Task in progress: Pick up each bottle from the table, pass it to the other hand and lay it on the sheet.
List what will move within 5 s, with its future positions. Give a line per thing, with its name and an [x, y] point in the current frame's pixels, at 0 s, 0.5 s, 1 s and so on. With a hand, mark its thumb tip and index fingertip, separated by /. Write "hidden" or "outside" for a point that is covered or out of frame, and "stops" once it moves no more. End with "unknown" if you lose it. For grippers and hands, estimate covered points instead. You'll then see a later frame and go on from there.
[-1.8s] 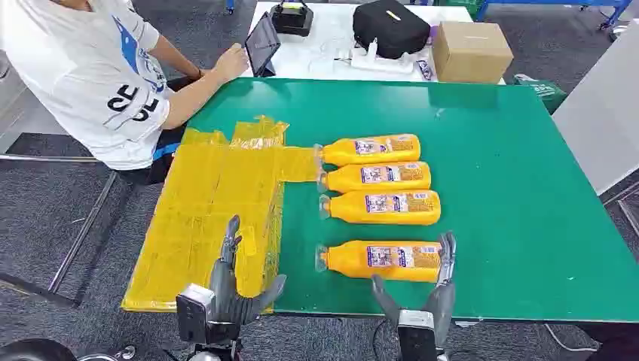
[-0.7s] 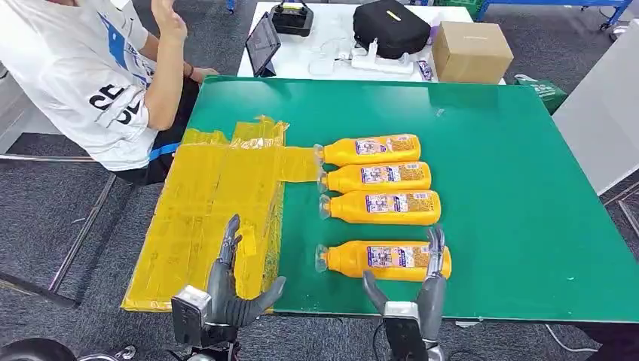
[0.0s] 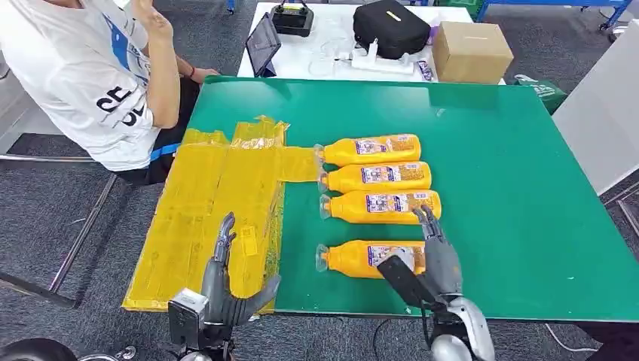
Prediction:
orange detergent bottle: [387, 260] [387, 260] [387, 261] [386, 258] [382, 255] [368, 250] [349, 241] [393, 198] [346, 215] [298, 238] [272, 252]
left robot hand: [278, 276]/[231, 213] [282, 272]/[238, 210] [289, 269]/[248, 207] [293, 270]/[254, 209] [294, 270]/[256, 210] [294, 271]/[256, 211] [293, 274]/[255, 214] [277, 265]/[236, 216] [283, 276]/[263, 224] [291, 284]/[277, 229] [289, 284]/[274, 226]
right robot hand: [384, 261]/[416, 208] [388, 276]/[401, 219] [393, 289]/[388, 229] [404, 285]/[405, 234] [408, 280]/[412, 231] [393, 277]/[397, 234] [377, 275]/[378, 235] [394, 242]/[436, 197] [353, 259]/[389, 211] [313, 282]/[337, 231] [290, 297]/[309, 244]
human hand on the left: [146, 4]/[138, 0] [146, 5]/[137, 0] [147, 5]/[136, 0] outside outside outside outside [85, 5]/[66, 0] [87, 10]/[71, 2] [92, 12]/[79, 2] [97, 10]/[86, 1]

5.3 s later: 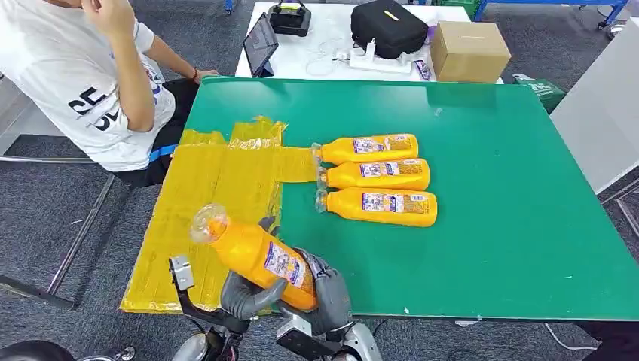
orange detergent bottle: [263, 258] [261, 267] [261, 271] [259, 261] [213, 211] [156, 165] [172, 197] [175, 214] [181, 227] [181, 227] [187, 213]
orange detergent bottle: [378, 207] [378, 207] [378, 207] [378, 207] [378, 207] [378, 207] [378, 207] [379, 207] [384, 213] [397, 246] [397, 259]
left robot hand: [283, 282]/[271, 217] [270, 275]/[264, 228] [269, 277]/[269, 236] [273, 270]/[273, 233] [237, 215]/[219, 180] [186, 170]/[161, 134] [195, 209]/[206, 175] [203, 232]/[220, 194] [222, 258]/[231, 203] [220, 242]/[213, 187] [207, 210]/[180, 160]
right robot hand: [280, 304]/[297, 250] [277, 308]/[291, 255] [275, 309]/[289, 254] [273, 304]/[290, 242] [294, 289]/[312, 215] [355, 264]/[378, 181] [395, 257]/[442, 170] [397, 257]/[439, 171] [381, 262]/[406, 180] [372, 269]/[392, 186] [360, 270]/[376, 194]
human hand on the left: [97, 6]/[88, 0] [92, 7]/[81, 0] [91, 8]/[79, 1] [93, 8]/[81, 1] [97, 7]/[87, 0] [103, 6]/[95, 0] [104, 8]/[96, 0] [174, 61]/[171, 60] [329, 184]/[336, 200] [345, 213]/[353, 234] [292, 184]/[300, 205]

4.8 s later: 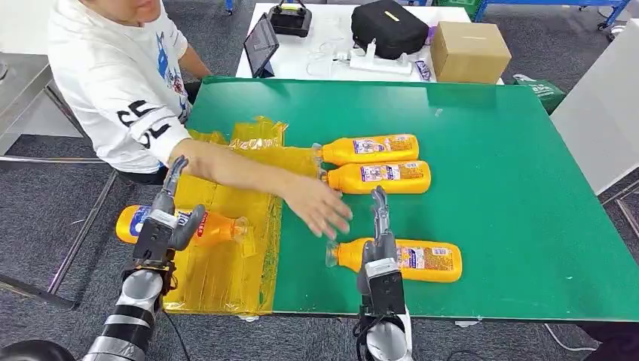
orange detergent bottle: [181, 227] [196, 192] [213, 148] [220, 129] [220, 129] [220, 129] [220, 129] [220, 129] [220, 129] [220, 129] hidden
orange detergent bottle: [397, 259] [397, 259] [397, 258] [397, 257] [403, 251] [406, 243] [406, 235] [399, 201] [371, 195] [335, 218] [292, 234]
orange detergent bottle: [377, 178] [377, 178] [377, 178] [377, 178] [377, 178] [377, 178] [377, 178] [377, 178] [377, 178] [377, 178] [381, 190]
left robot hand: [202, 207]/[185, 158] [216, 214]/[173, 163] [236, 230]/[186, 176] [252, 241]/[208, 184] [258, 244]/[216, 187] [264, 246]/[225, 189] [268, 248]/[232, 193] [271, 250]/[236, 196] [277, 257]/[247, 203] [285, 267]/[264, 213] [289, 266]/[271, 220]
right robot hand: [363, 271]/[379, 188] [356, 268]/[372, 202] [366, 267]/[381, 213] [379, 263]/[396, 219] [388, 260]/[406, 216] [399, 259]/[416, 213] [406, 255]/[417, 217] [400, 231]/[415, 189] [373, 230]/[392, 183] [338, 252]/[357, 204] [301, 270]/[319, 220]
human hand on the left: [339, 195]/[351, 216] [221, 168]/[222, 189] [190, 129]/[195, 144] [111, 6]/[120, 0] [103, 7]/[99, 0] [102, 8]/[95, 0] [103, 8]/[95, 0] [102, 7]/[95, 0] [145, 25]/[144, 23] [218, 54]/[226, 61] [322, 154]/[327, 168]

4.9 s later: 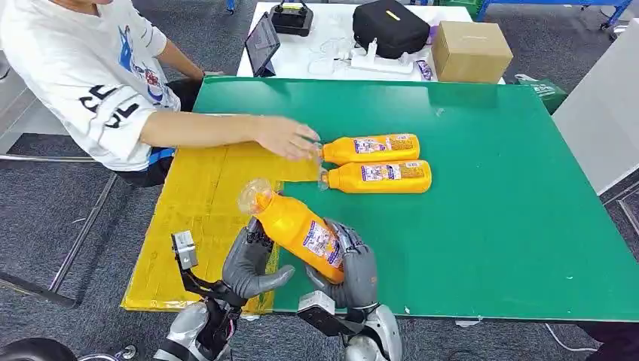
orange detergent bottle: [300, 233] [261, 238] [265, 253] [275, 255] [276, 253] [276, 251] [276, 249] [275, 249] [274, 248] [259, 230] [208, 185]
orange detergent bottle: [377, 178] [397, 242] [401, 256] stops
left robot hand: [293, 268]/[271, 221] [273, 258]/[272, 216] [277, 253]/[273, 209] [294, 264]/[290, 207] [298, 267]/[292, 207] [299, 267]/[289, 207] [300, 267]/[287, 207] [297, 267]/[291, 217] [296, 266]/[294, 223] [287, 247]/[275, 205] [238, 194]/[209, 166]
right robot hand: [308, 269]/[326, 219] [275, 273]/[287, 221] [271, 284]/[286, 234] [278, 289]/[296, 238] [280, 290]/[298, 237] [280, 289]/[299, 235] [281, 288]/[300, 233] [278, 288]/[297, 231] [276, 287]/[295, 226] [285, 279]/[303, 204] [340, 258]/[357, 174]
human hand on the left: [316, 137]/[321, 151] [344, 223]/[350, 239] [314, 145]/[324, 158] [160, 68]/[173, 66] [122, 53]/[135, 48] [119, 52]/[133, 48] [117, 50]/[131, 47] [118, 51]/[132, 48] [119, 52]/[133, 49] [119, 53]/[133, 50] [117, 44]/[130, 41]

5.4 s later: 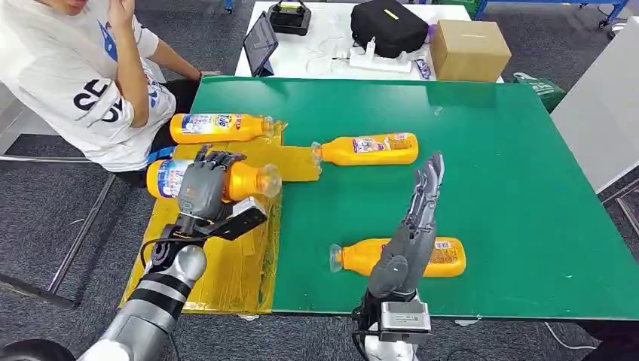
orange detergent bottle: [211, 179] [214, 195] [218, 210] [220, 217] [221, 217] [222, 216] [222, 210] [224, 188] [225, 168] [223, 155] [223, 149]
orange detergent bottle: [402, 257] [402, 257] [402, 257] [402, 257] [402, 257] [402, 257] [402, 257] [402, 257] [396, 249] [386, 234] [373, 227]
left robot hand: [226, 197]/[245, 158] [229, 218]/[248, 176] [233, 239]/[252, 194] [241, 247]/[256, 201] [214, 225]/[214, 181] [184, 207]/[147, 162] [219, 228]/[160, 178] [232, 234]/[177, 182] [242, 233]/[191, 180] [253, 231]/[206, 176] [259, 230]/[213, 175]
right robot hand: [384, 261]/[435, 157] [381, 262]/[425, 157] [378, 263]/[414, 157] [372, 262]/[403, 158] [348, 258]/[372, 168] [334, 261]/[353, 196] [383, 264]/[401, 213] [414, 263]/[426, 219] [417, 264]/[428, 218] [412, 263]/[425, 213] [402, 262]/[415, 215]
human hand on the left: [114, 2]/[123, 0] [116, 2]/[125, 0] [119, 2]/[127, 0] [125, 21]/[134, 18] [140, 66]/[151, 66] [172, 136]/[175, 147] [196, 181]/[192, 196] [200, 166]/[201, 177] [199, 149]/[203, 158] [194, 136]/[201, 146] [162, 81]/[178, 83]

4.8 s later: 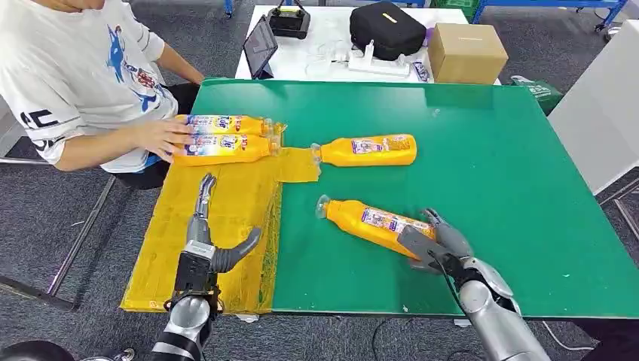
orange detergent bottle: [381, 227] [364, 222] [373, 194] [387, 186] [329, 213] [283, 236] [270, 248] [257, 259] [259, 257] [241, 232] [216, 200]
orange detergent bottle: [368, 150] [368, 150] [368, 150] [368, 150] [368, 150] [372, 167] [381, 210] [390, 252] [397, 253] [400, 260] [400, 260]
left robot hand: [258, 229]/[212, 175] [261, 231]/[215, 176] [260, 230]/[215, 178] [257, 242]/[233, 199] [270, 268]/[274, 230] [284, 274]/[275, 237] [284, 276]/[277, 236] [284, 278]/[280, 234] [287, 278]/[283, 237] [273, 247]/[262, 210] [221, 214]/[228, 177]
right robot hand: [409, 261]/[424, 209] [393, 259]/[405, 217] [394, 240]/[417, 199] [394, 240]/[437, 200] [349, 264]/[381, 218] [311, 284]/[333, 234] [299, 295]/[318, 242] [287, 305]/[303, 250] [280, 306]/[303, 237] [268, 294]/[298, 227] [355, 272]/[400, 187]
human hand on the left: [186, 120]/[194, 130] [128, 34]/[151, 30] [88, 3]/[107, 0] [103, 7]/[117, 5] [191, 46]/[202, 47] [298, 119]/[306, 125] [322, 181]/[330, 191] [347, 243]/[354, 256] [348, 245]/[355, 259] [345, 249]/[351, 266] [192, 127]/[200, 124]

